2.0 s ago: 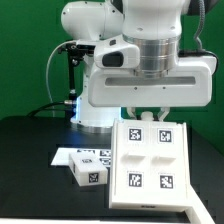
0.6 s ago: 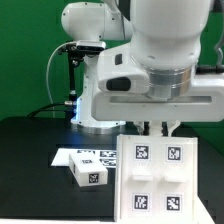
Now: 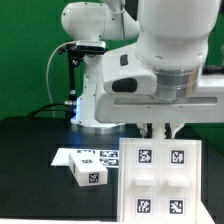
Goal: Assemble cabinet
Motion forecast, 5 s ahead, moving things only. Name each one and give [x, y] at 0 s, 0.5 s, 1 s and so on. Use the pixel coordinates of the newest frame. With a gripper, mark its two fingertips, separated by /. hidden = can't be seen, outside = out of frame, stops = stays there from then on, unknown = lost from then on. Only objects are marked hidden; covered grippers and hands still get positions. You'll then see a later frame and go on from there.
white cabinet body with two doors: [160, 182] [151, 182] stops
gripper: [151, 137]/[165, 137] [143, 137]/[174, 137] [134, 132]/[186, 131] [117, 112]/[165, 110] [100, 114]/[147, 111] [89, 133]/[130, 130] [87, 137]/[128, 134] [86, 149]/[126, 145] [68, 158]/[104, 154] [67, 162]/[102, 158] [67, 172]/[102, 168]

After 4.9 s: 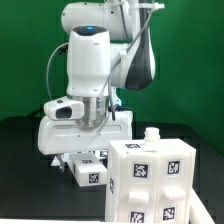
white rectangular cabinet top: [87, 168] [88, 161] [97, 124] [101, 122] [121, 99] [134, 98] [147, 100] [156, 109] [160, 117] [161, 121] [159, 124]
gripper: [67, 172]/[102, 168] [72, 171]/[97, 168] [81, 128]/[108, 125] [86, 124]/[112, 121] [104, 100]/[134, 99] [118, 97]/[148, 97] [122, 97]/[154, 97] [135, 114]/[167, 113] [142, 123]/[173, 121] [144, 122]/[175, 121] [140, 124]/[171, 123]

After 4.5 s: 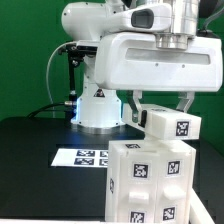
white cabinet body with two doors: [150, 183] [150, 183] [149, 183] [150, 183] [154, 182] [157, 182] [160, 182] [161, 182] [158, 183] stops
white rectangular cabinet top: [161, 121] [159, 124] [157, 127] [156, 128] [157, 129] [159, 129] [163, 127] [166, 127] [161, 129] stops
gripper: [144, 122]/[175, 121] [140, 124]/[171, 123] [138, 130]/[169, 129] [138, 130]/[170, 129] [137, 129]/[172, 130] [141, 129]/[178, 130] [149, 129]/[180, 132] [157, 132]/[179, 134] [154, 133]/[183, 135] [151, 112]/[195, 113] [148, 114]/[201, 112]

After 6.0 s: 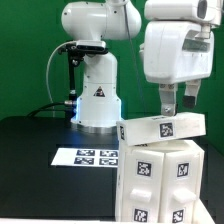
white rectangular cabinet top: [161, 129] [161, 129] [161, 129] [161, 129] [161, 128] [166, 128] [168, 128] [166, 130] [165, 131] stops
gripper: [172, 115]/[187, 108] [184, 118]/[172, 108] [175, 126]/[164, 115] [168, 130]/[160, 119] [161, 128]/[169, 122] [151, 125]/[182, 126] [149, 124]/[186, 127] [147, 128]/[181, 128] [152, 127]/[178, 129] [154, 128]/[168, 132] [149, 113]/[188, 115]

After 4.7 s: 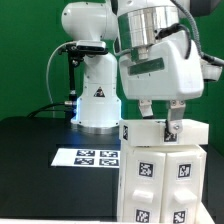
gripper: [152, 127]/[172, 131] [147, 112]/[194, 113] [140, 116]/[192, 111] [143, 116]/[189, 110] [157, 119]/[176, 112] [169, 127]/[160, 116] [171, 136]/[153, 123] [162, 133]/[158, 125] [149, 130]/[168, 127] [146, 129]/[177, 128] [143, 131]/[180, 132]

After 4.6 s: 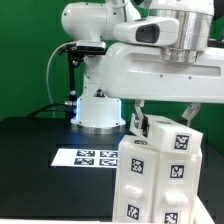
white cabinet body with two doors: [156, 182] [157, 182] [157, 182] [161, 184] stops
white rectangular cabinet top: [166, 133] [163, 134] [160, 135] [165, 138] [165, 139] [163, 139] [163, 139] [163, 139] [163, 139] [163, 139] [165, 139]
gripper: [145, 128]/[178, 129] [144, 131]/[180, 132] [150, 129]/[179, 135] [164, 131]/[175, 138] [162, 128]/[180, 136] [155, 118]/[197, 121] [148, 119]/[203, 117] [150, 121]/[196, 115] [158, 125]/[185, 116] [159, 146]/[169, 133] [156, 144]/[171, 136]

